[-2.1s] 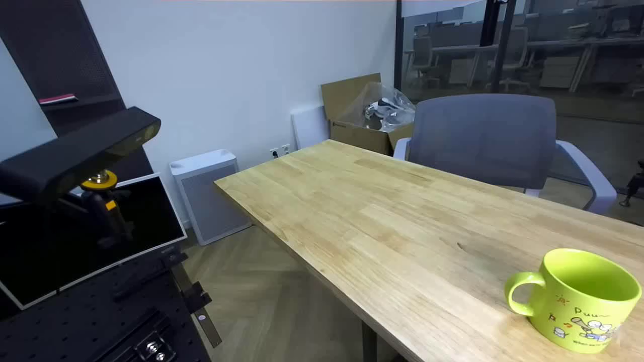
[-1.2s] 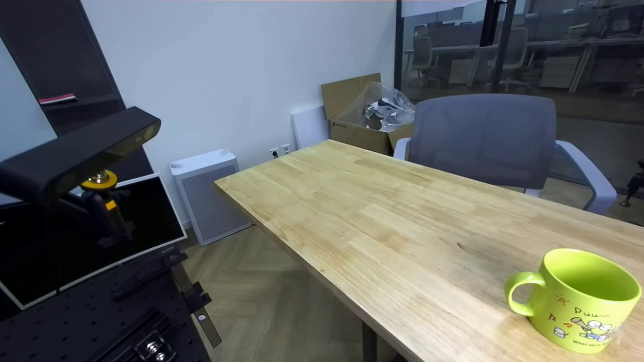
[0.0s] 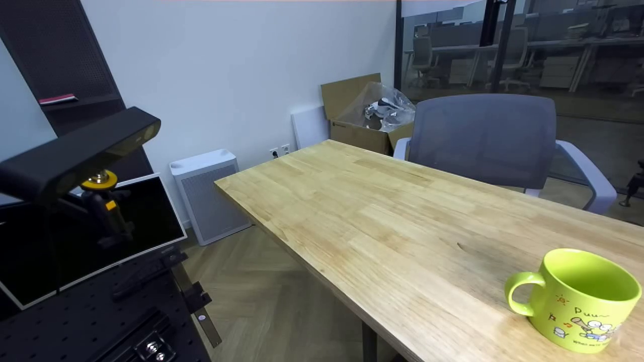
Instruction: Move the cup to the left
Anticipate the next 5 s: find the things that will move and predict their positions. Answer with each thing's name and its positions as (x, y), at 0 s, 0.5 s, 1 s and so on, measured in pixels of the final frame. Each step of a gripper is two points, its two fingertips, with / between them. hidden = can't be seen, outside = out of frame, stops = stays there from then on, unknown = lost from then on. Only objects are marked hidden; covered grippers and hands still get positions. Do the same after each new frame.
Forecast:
black two-finger gripper: outside outside outside outside outside outside (530, 107)/(643, 123) (553, 170)/(643, 197) (569, 193)/(643, 226) (566, 195)/(643, 229) (556, 205)/(637, 245)

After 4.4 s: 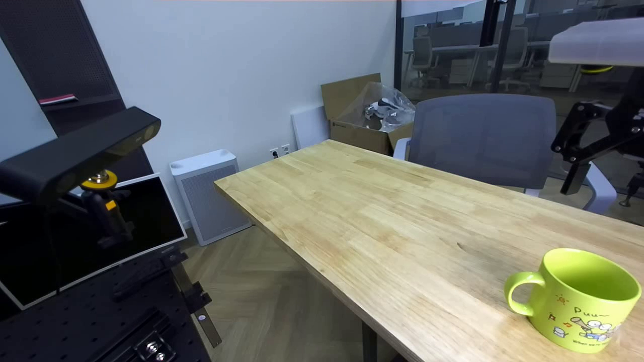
green mug with cartoon print: (578, 300) (578, 300) (578, 300) (578, 300) (578, 300) (578, 300) (583, 304) (603, 289) (626, 270) (590, 232) (523, 207)
black two-finger gripper: (569, 193)/(643, 226) (558, 203)/(638, 242) (547, 214)/(632, 258) (532, 220)/(612, 264) (528, 230)/(602, 274) (534, 253)/(590, 291) (548, 274)/(567, 287) (567, 260)/(580, 269) (586, 241)/(600, 248) (552, 209)/(565, 215) (492, 189)/(503, 193)

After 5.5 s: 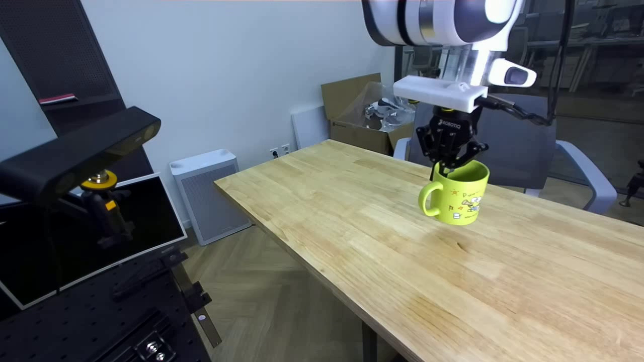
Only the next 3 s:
green mug with cartoon print: (456, 192) (431, 197) (420, 206) (416, 218) (415, 224) stops
black two-finger gripper: (433, 178)/(442, 181) (410, 184)/(419, 186) (399, 194)/(408, 196) (395, 205)/(404, 207) (395, 205)/(411, 210) (399, 196)/(428, 205) (403, 187)/(445, 200)

